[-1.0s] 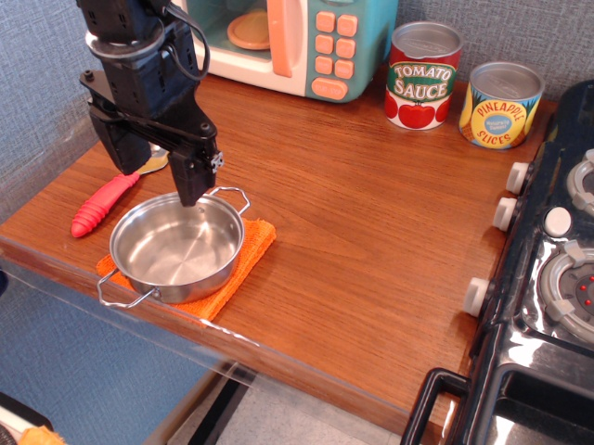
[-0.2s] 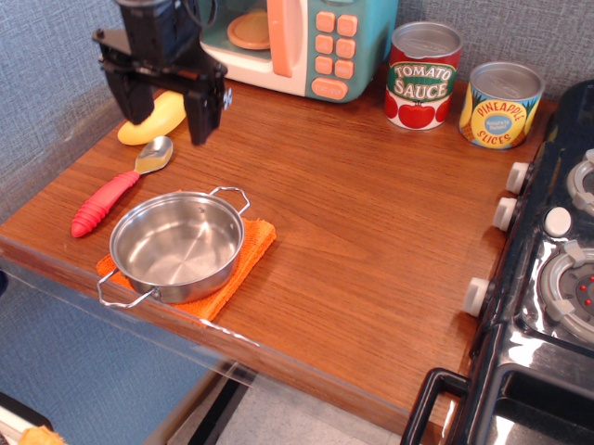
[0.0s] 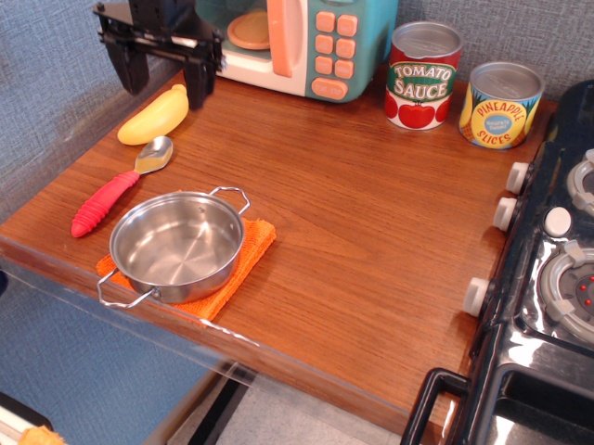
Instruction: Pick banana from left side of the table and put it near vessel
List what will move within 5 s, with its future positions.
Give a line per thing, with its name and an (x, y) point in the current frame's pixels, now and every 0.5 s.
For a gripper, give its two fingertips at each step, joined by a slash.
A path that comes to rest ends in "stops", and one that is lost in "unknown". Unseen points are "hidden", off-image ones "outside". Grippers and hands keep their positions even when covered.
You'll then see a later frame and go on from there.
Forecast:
yellow toy banana: (156, 118) (155, 118) (155, 118) (146, 105) (109, 44) (178, 87) (287, 188) (412, 261) (372, 301) (359, 311) (352, 316)
black robot gripper: (135, 93)/(196, 108) (133, 103)/(191, 115) (131, 114)/(187, 122) (131, 103)/(177, 112) (96, 39)/(143, 49) (168, 79)/(219, 93) (277, 178)/(329, 199) (391, 256)/(449, 277) (355, 298)/(407, 315) (334, 301)/(400, 324) (320, 266)/(399, 293)

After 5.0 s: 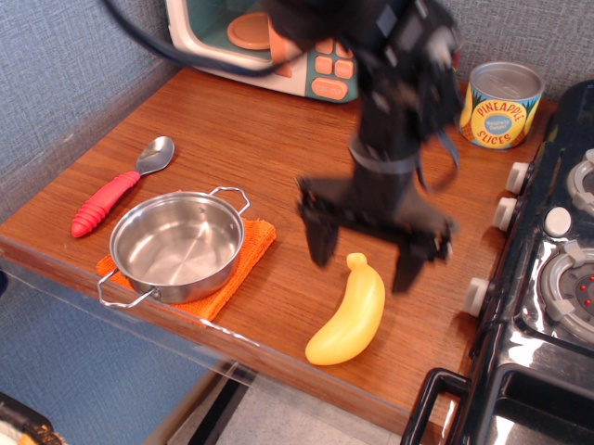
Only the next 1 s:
black robot gripper: (320, 266)/(399, 293) (278, 194)/(357, 219) (267, 184)/(340, 210)

